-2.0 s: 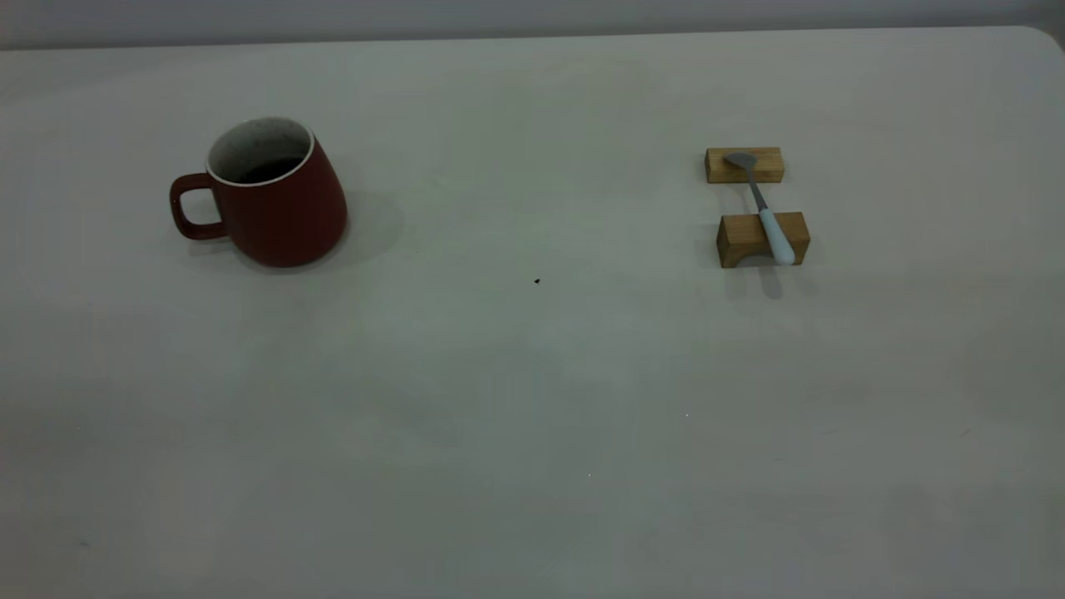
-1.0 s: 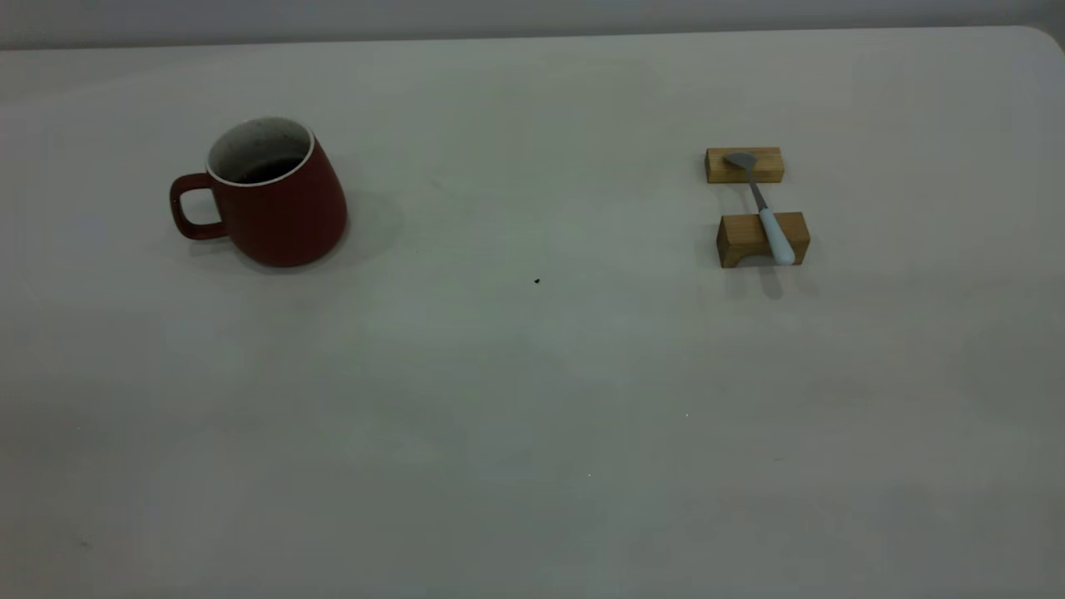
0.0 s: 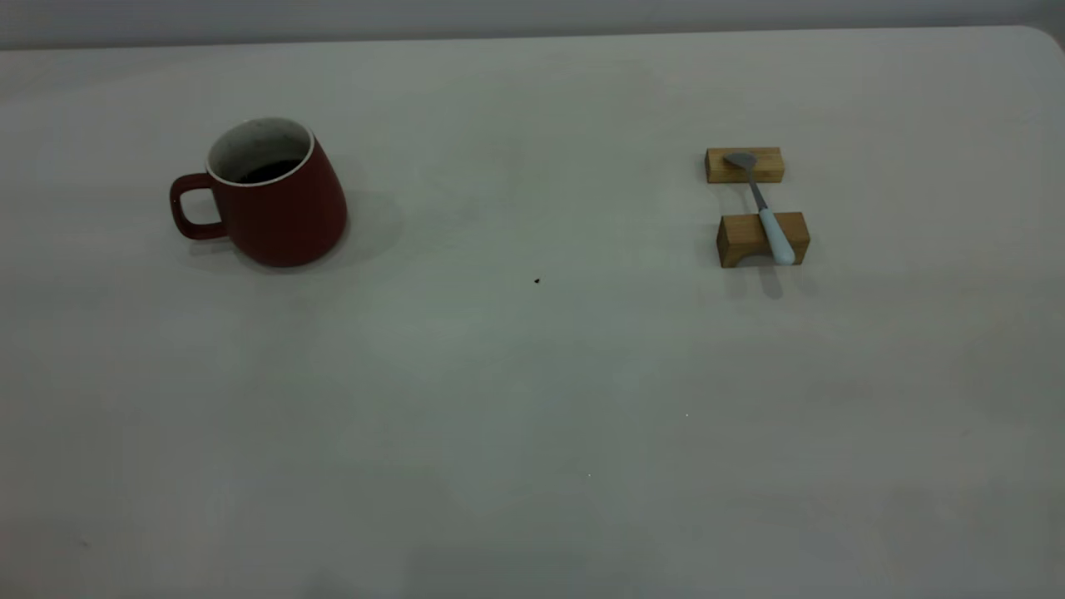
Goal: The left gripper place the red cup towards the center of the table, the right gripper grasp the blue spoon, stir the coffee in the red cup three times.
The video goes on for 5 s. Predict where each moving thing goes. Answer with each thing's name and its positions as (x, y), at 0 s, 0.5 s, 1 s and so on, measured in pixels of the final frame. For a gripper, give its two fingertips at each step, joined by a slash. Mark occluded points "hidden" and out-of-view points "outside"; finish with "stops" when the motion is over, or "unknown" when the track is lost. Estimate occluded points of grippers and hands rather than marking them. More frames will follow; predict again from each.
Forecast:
red cup: (266, 193) (266, 193) (266, 193) (266, 193) (266, 193) (269, 188) (335, 177) (433, 188) (474, 201) stops
robot's left gripper: outside outside (51, 37)/(100, 82) (153, 126)/(179, 169) (177, 159)/(194, 194) (185, 175)/(193, 193) (257, 155)/(261, 171) (375, 162)/(378, 180) (412, 174)/(415, 193) (413, 185)/(418, 212) outside/(374, 40)

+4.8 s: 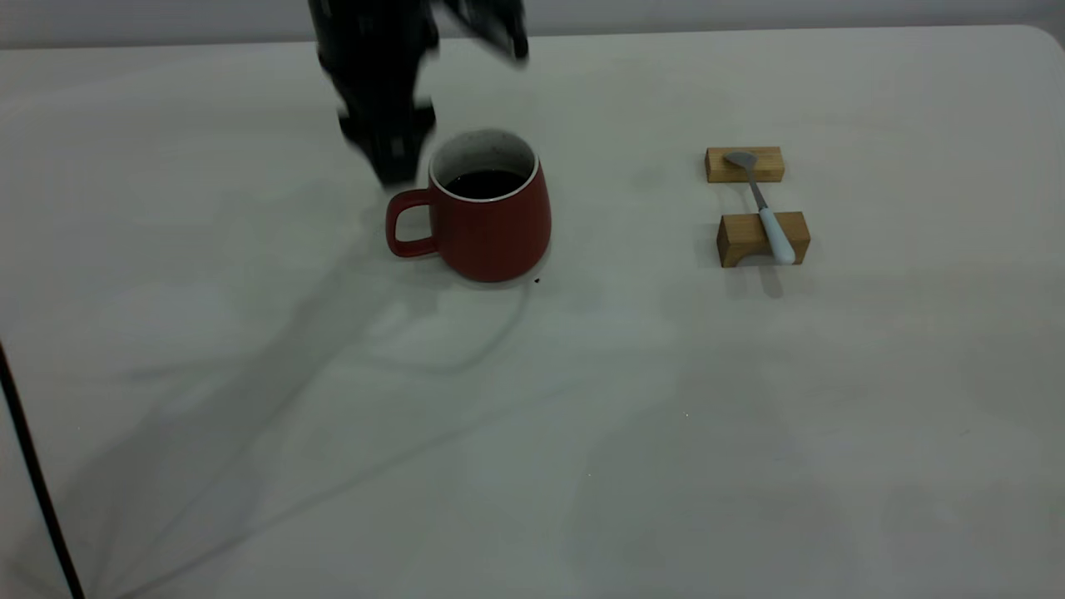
robot's left gripper: (387, 119)/(402, 180) outside outside outside outside outside stops
robot's right gripper: outside outside outside outside outside outside outside outside outside (1063, 130)/outside (811, 238)/(900, 226)

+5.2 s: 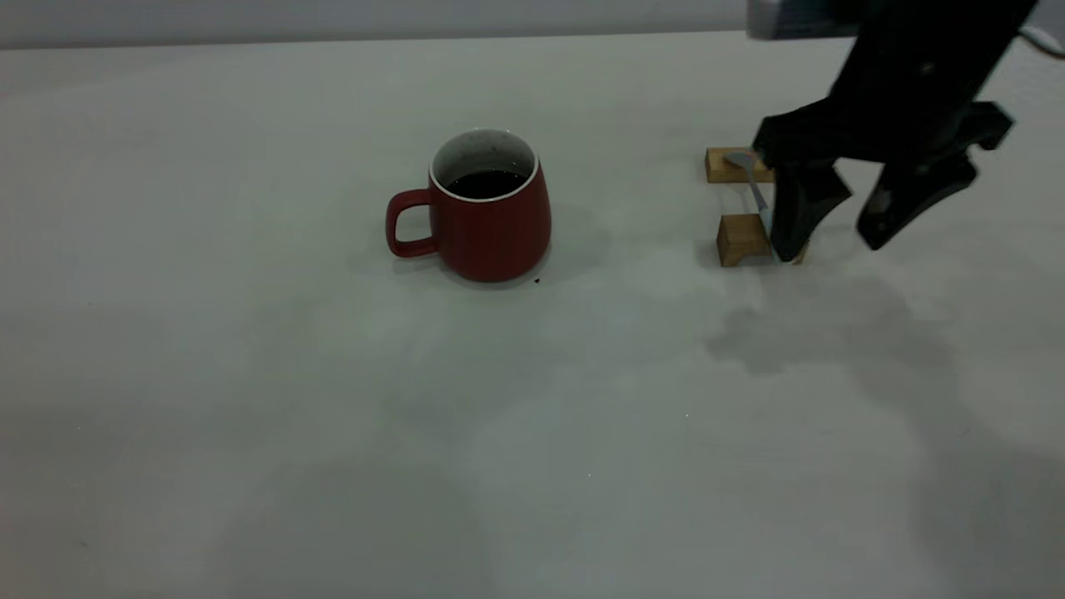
blue-handled spoon: (762, 208) (762, 208) (761, 207) (759, 207) (693, 133) (562, 23) hidden hidden (438, 114) (456, 134) (479, 146)
robot's right gripper: (783, 247)/(866, 235) (749, 258)/(819, 240) (753, 264)/(812, 246) (775, 260)/(802, 250) (755, 157)/(772, 153) outside outside outside (408, 95)/(404, 109) (450, 99)/(446, 112) (447, 89)/(445, 104)

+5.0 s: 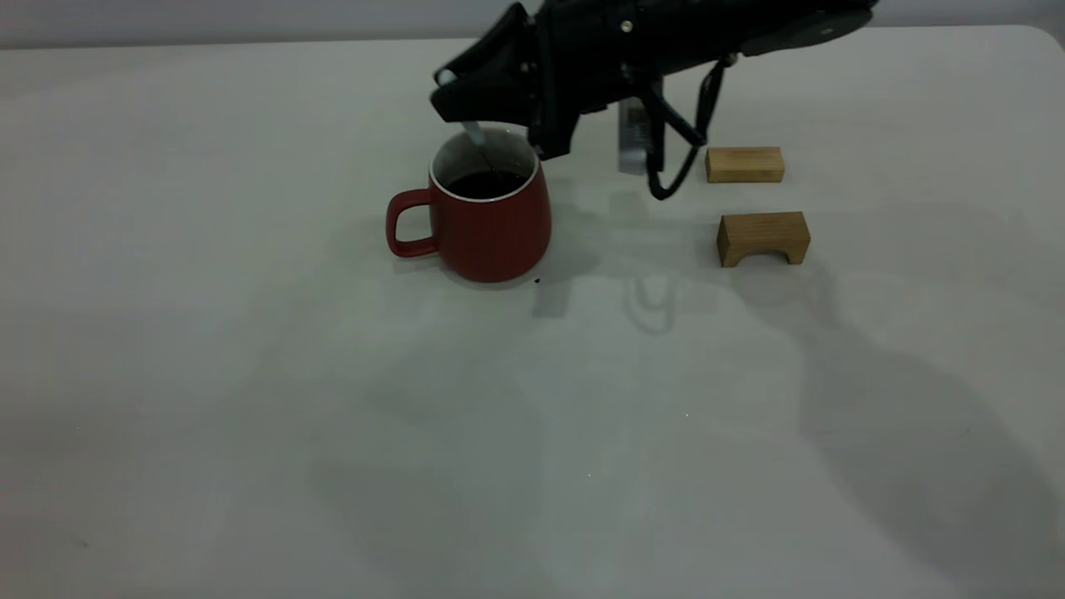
blue-handled spoon: (479, 146) (486, 158) (489, 151) (482, 157) (457, 153) (465, 164) (474, 188) (482, 198) (486, 206) stops
robot's right gripper: (447, 89)/(445, 104) (444, 107)/(442, 121) (445, 95)/(445, 112) (439, 100)/(437, 114) (416, 98)/(416, 114) (418, 98)/(419, 117) (426, 148)/(431, 168) (432, 158)/(438, 179) (419, 124)/(445, 202) outside outside

